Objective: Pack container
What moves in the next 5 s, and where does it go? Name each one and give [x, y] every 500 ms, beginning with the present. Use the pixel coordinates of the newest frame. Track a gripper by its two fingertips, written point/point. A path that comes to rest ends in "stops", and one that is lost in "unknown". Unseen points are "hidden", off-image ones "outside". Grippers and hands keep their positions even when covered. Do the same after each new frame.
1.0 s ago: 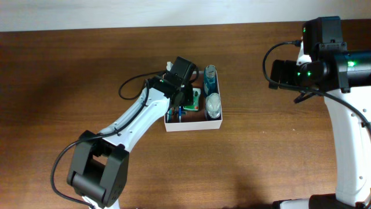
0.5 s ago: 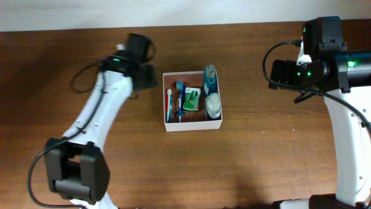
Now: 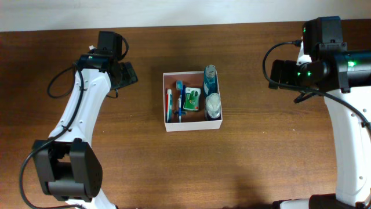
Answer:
robot's left gripper: [102, 88]/[128, 78] [102, 88]/[128, 78] [102, 88]/[128, 78] [102, 88]/[128, 78] [101, 88]/[128, 78] [101, 88]/[128, 78] [101, 88]/[128, 78] [101, 88]/[128, 78] [101, 88]/[128, 78] [96, 86]/[124, 74] [71, 116]/[103, 100]
robot's right gripper: [274, 79]/[310, 84] [274, 79]/[310, 84] [275, 79]/[310, 84] [301, 115]/[341, 124] [276, 117]/[307, 122] [275, 118]/[304, 122] [266, 124]/[296, 126] stops

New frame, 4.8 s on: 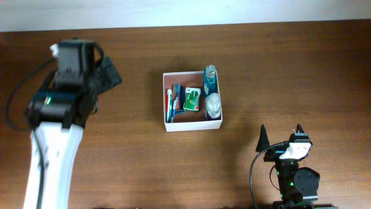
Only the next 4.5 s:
robot's left gripper: [78, 88]/[109, 73] [80, 149]/[108, 134] [88, 134]/[113, 125] [92, 136]/[121, 133] stops

